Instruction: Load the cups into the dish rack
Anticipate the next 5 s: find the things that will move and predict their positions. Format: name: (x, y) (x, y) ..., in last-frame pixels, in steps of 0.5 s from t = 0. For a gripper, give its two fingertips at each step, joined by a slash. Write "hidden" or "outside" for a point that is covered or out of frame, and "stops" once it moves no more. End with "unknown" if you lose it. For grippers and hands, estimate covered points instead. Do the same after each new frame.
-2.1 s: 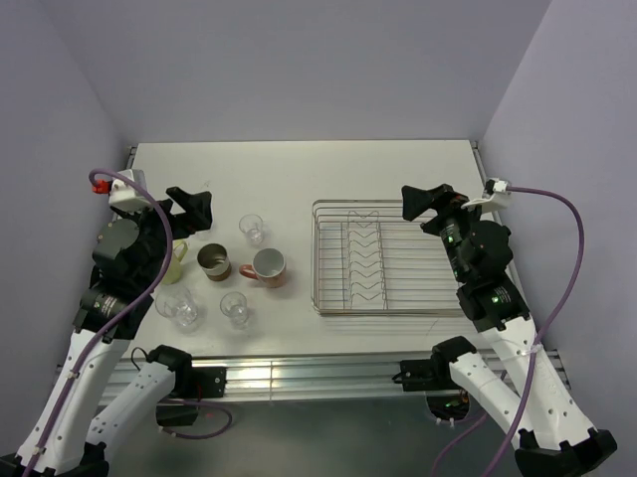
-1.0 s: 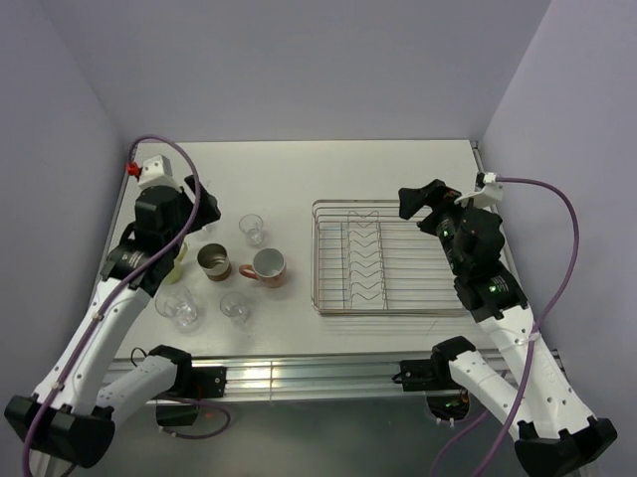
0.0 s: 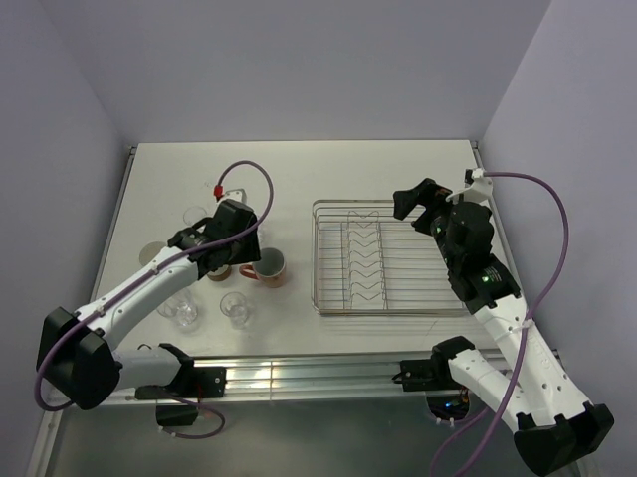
orange patterned mug: (268, 268) (268, 268) (268, 268) (270, 265) (276, 218) (301, 183) (313, 180) (320, 184) (327, 187) (333, 190) (346, 193)
robot's left gripper: (241, 254)/(257, 251) (249, 258)/(261, 257) (253, 261)/(260, 260) (257, 261)/(258, 261) (259, 213)/(260, 213) (290, 179)/(291, 179) (301, 177)/(301, 177) (312, 187)/(312, 186) (320, 191)/(320, 190) (323, 197)/(323, 192) (320, 200)/(323, 194)
robot's right gripper: (397, 192)/(427, 204) (397, 194)/(427, 205) (396, 196)/(427, 208) (395, 198)/(427, 209) (390, 193)/(420, 203) (355, 182)/(374, 175) (331, 204)/(345, 184) (313, 202)/(329, 181) (310, 200)/(325, 181) (311, 200)/(329, 186) (328, 199)/(350, 191)

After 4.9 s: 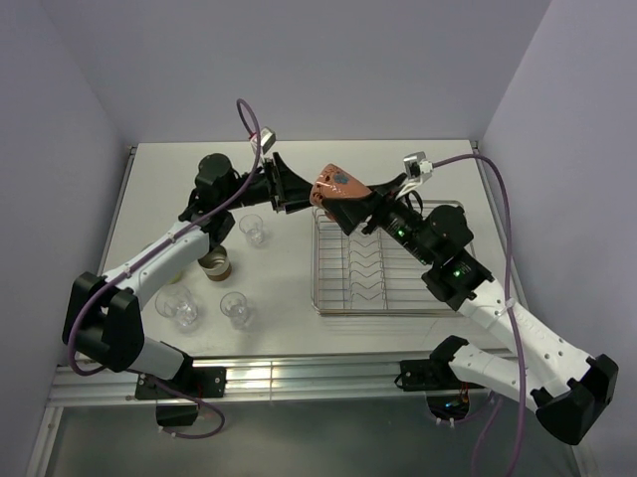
orange patterned mug: (340, 192) (363, 197) (407, 201) (407, 224) (403, 227) (400, 229) stops
robot's left gripper: (323, 199)/(324, 193) (295, 192)/(301, 186) (266, 193)/(276, 189) (259, 197)/(270, 194) (255, 199)/(267, 197) (254, 203)/(266, 200) (253, 205)/(265, 202) stops
robot's right gripper: (324, 198)/(345, 188) (342, 205)/(369, 201) (393, 195)/(424, 202) (393, 220)/(424, 225) (390, 226)/(419, 230) (388, 227)/(417, 230) stops

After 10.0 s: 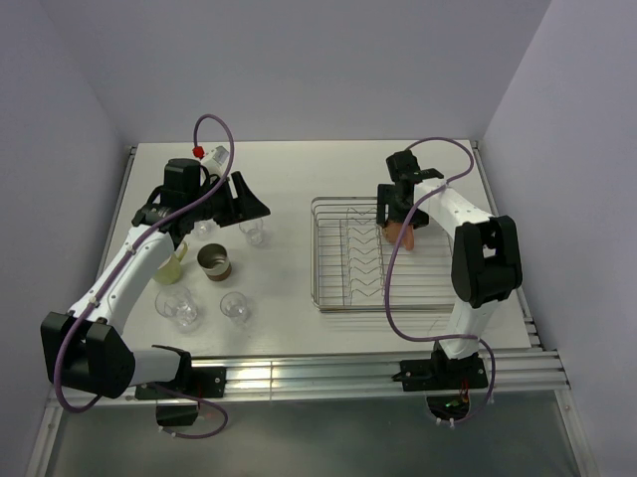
white cup with brown band: (214, 262) (214, 262) (214, 262) (214, 262) (214, 262) (221, 263) (223, 264) (223, 264) (217, 267) (235, 208) (283, 178)
robot's left gripper: (252, 216)/(268, 211) (252, 216)/(268, 211) (251, 216)/(267, 211) (226, 221)/(244, 215) (209, 246)/(224, 241) (215, 263)/(229, 260) (211, 257)/(231, 252) (221, 254)/(238, 251) (231, 262)/(231, 262) (239, 205)/(239, 205) (285, 164)/(285, 164)
robot's right gripper: (385, 227)/(414, 228) (385, 234)/(417, 234) (388, 225)/(420, 226) (394, 210)/(428, 214) (397, 200)/(430, 205) (395, 204)/(429, 208) (393, 205)/(426, 209) (393, 205)/(426, 209) (393, 205)/(426, 209) (390, 203)/(423, 206) (339, 176)/(366, 178)

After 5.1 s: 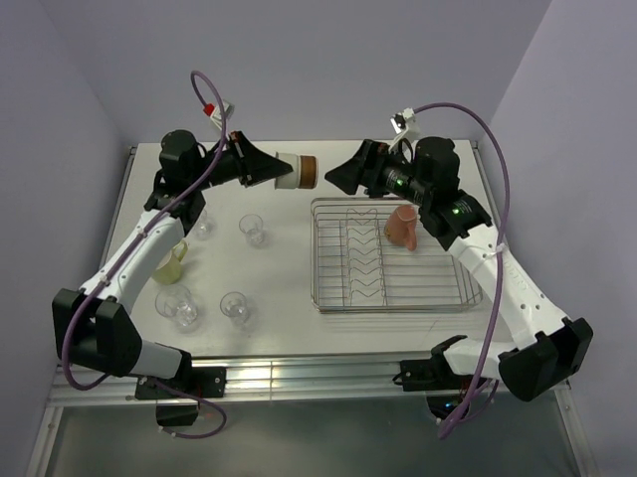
white cup with brown band: (297, 171) (301, 169) (305, 172) (309, 172) (345, 173) (436, 189) (440, 213) (436, 222) stops
robot's left gripper: (291, 166)/(291, 166) (293, 165)/(293, 165) (297, 168)/(297, 168) (298, 174)/(298, 172) (275, 168)/(282, 163) (244, 199)/(259, 197) (244, 209)/(259, 207) stops
robot's right gripper: (327, 174)/(351, 175) (314, 170)/(331, 170) (301, 175)/(317, 175) (305, 174)/(320, 175) (342, 169)/(365, 174) (433, 187)/(461, 201) (432, 209)/(459, 221) (428, 219)/(453, 229) stops

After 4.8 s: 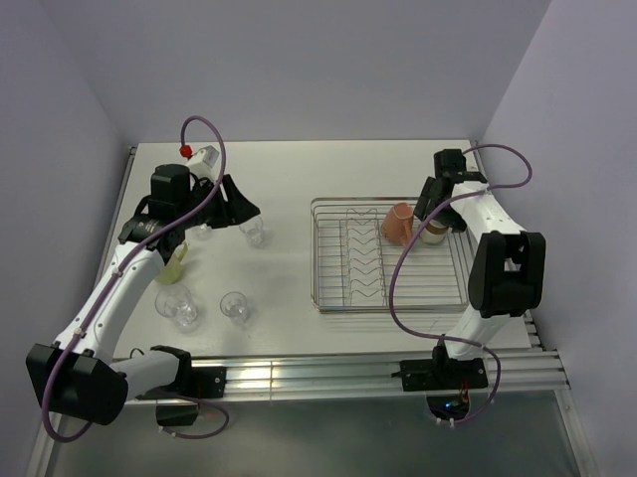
light green mug: (164, 263) (164, 263) (164, 263) (164, 263) (164, 263) (164, 262) (201, 221) (238, 178) (264, 170) (285, 173) (307, 177)
robot's left gripper: (243, 212)/(258, 210) (239, 212)/(255, 209) (201, 221)/(219, 212) (157, 239)/(169, 229) (155, 249)/(165, 239) (167, 250)/(170, 247) (163, 245)/(165, 243) (223, 163)/(225, 162) (294, 165)/(295, 165) (300, 173)/(300, 174) (305, 176)/(304, 176)
robot's right gripper: (424, 220)/(453, 230) (430, 201)/(460, 214) (421, 186)/(453, 199) (385, 196)/(417, 203) (380, 194)/(412, 200) (380, 195)/(411, 202) (378, 197)/(409, 203) (375, 194)/(406, 201) (363, 165)/(388, 169) (348, 170)/(359, 176) (334, 173)/(342, 181)

